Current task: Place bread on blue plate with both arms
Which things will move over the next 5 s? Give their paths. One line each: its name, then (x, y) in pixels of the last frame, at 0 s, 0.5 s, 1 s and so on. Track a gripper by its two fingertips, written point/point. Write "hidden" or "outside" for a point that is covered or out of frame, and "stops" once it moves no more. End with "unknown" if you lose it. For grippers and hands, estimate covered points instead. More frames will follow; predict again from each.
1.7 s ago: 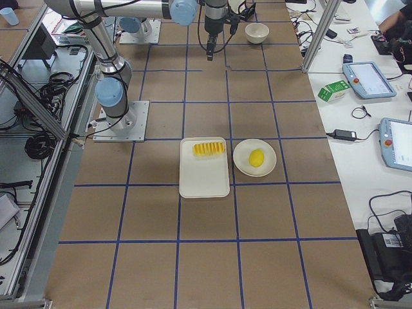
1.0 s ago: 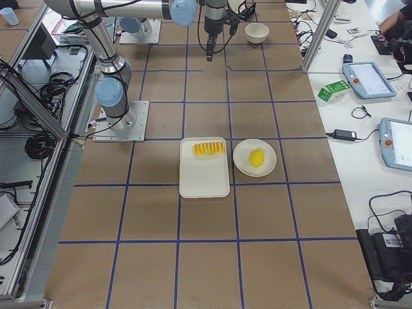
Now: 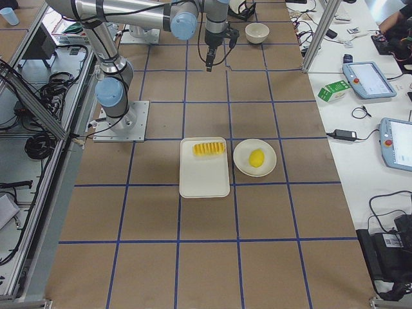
yellow ridged bread: (209, 149) (209, 149) (209, 149) (209, 149) (209, 148) (209, 145) (209, 141) (210, 134) (217, 114) (221, 91) (224, 73)
robot's left gripper: outside outside outside outside outside outside outside outside outside (217, 1)/(217, 1) (224, 34)/(224, 34)
robot's right gripper: (213, 58)/(209, 71) (218, 81)/(217, 96) (221, 109)/(222, 125) (219, 130)/(222, 146) (215, 139)/(217, 155) (212, 142)/(214, 157) (209, 144)/(210, 151) (212, 134)/(212, 137) (220, 113)/(220, 115) (226, 89)/(226, 91) (227, 72)/(227, 74)

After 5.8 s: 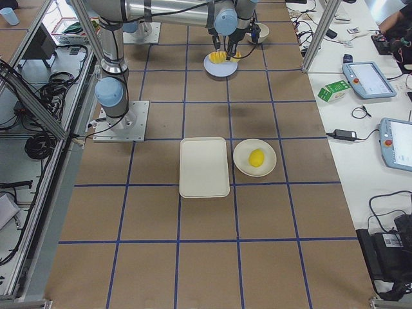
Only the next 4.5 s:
yellow ridged bread: (225, 57) (225, 54) (225, 51) (222, 55) (220, 60) (219, 65) stops
robot's left gripper: (218, 53)/(218, 53) (218, 47)/(220, 50) (222, 29)/(225, 34) (224, 4)/(225, 10) outside outside stops
robot's right gripper: (227, 58)/(227, 59) (227, 52)/(227, 54) (227, 50)/(227, 52) (224, 54)/(224, 55) (221, 60)/(221, 62) (220, 57)/(221, 66) (221, 53)/(223, 65) (224, 47)/(225, 59) (231, 53)/(229, 65) (229, 45)/(226, 58)

